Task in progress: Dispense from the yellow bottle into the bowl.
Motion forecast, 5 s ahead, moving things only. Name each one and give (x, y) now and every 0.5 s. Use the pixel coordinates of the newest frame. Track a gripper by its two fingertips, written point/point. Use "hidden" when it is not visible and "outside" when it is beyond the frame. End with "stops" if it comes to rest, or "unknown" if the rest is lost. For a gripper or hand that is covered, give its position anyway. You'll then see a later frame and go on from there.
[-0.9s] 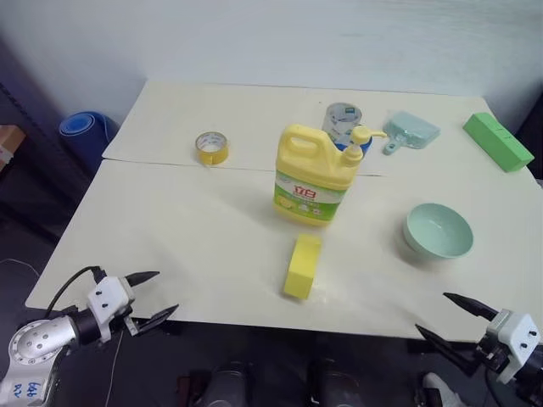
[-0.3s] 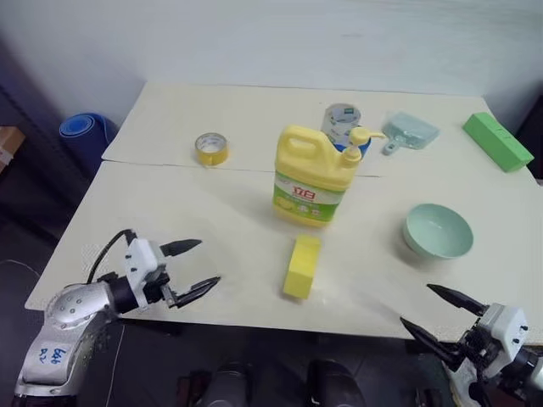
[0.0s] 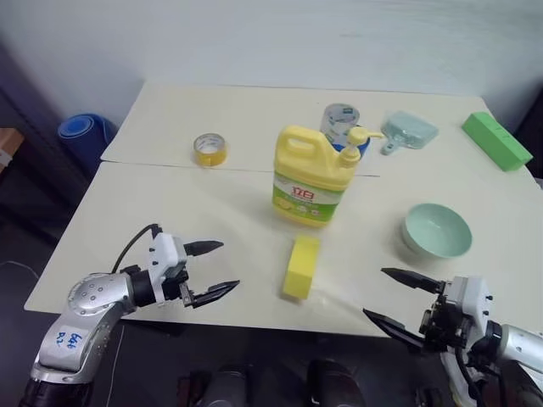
yellow sponge: (302, 266) (302, 266) (304, 270) (312, 269) (294, 257) (189, 231) (148, 219) (147, 217) stops
pale green bowl: (438, 231) (438, 231) (438, 231) (438, 231) (438, 231) (438, 231) (438, 231) (438, 231) (438, 231) (432, 228) (428, 207)
left gripper: (224, 244)/(240, 281) (285, 241)/(309, 268) (294, 259)/(312, 275) (303, 260)/(321, 274) (285, 252)/(303, 261) (178, 231)/(200, 231) (152, 225)/(177, 229) (199, 235)/(217, 258) (247, 244)/(258, 287) (254, 240)/(266, 284) (276, 171)/(283, 192)
right gripper: (380, 270)/(362, 309) (433, 288)/(406, 321) (425, 289)/(398, 323) (398, 282)/(374, 320) (376, 272)/(354, 313) (345, 247)/(325, 292) (352, 237)/(330, 278) (393, 235)/(367, 268) (435, 232)/(404, 258) (414, 234)/(399, 245) (408, 221)/(396, 226)

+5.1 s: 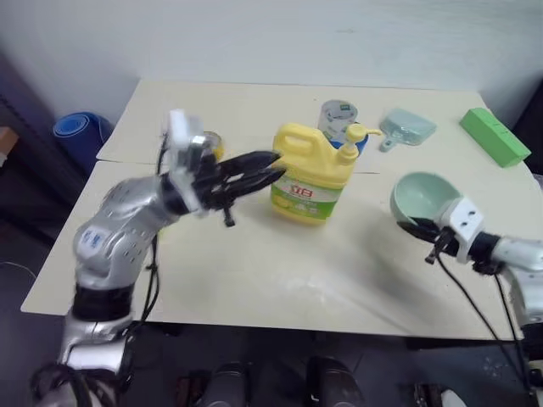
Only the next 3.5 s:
pale green bowl: (427, 202) (407, 165) (405, 152) (404, 155) (400, 157) (406, 172) (429, 222) (429, 239)
left gripper: (282, 154)/(287, 170) (396, 92)/(398, 96) (398, 114)/(400, 117) (401, 117)/(402, 121) (393, 118)/(395, 121) (360, 115)/(362, 118) (259, 160)/(262, 167) (214, 242)/(220, 260)
right gripper: (409, 217)/(396, 222) (395, 184)/(380, 194) (391, 171)/(376, 182) (389, 173)/(374, 184) (386, 175)/(371, 185) (393, 191)/(378, 200) (416, 230)/(402, 239) (419, 223)/(401, 245)

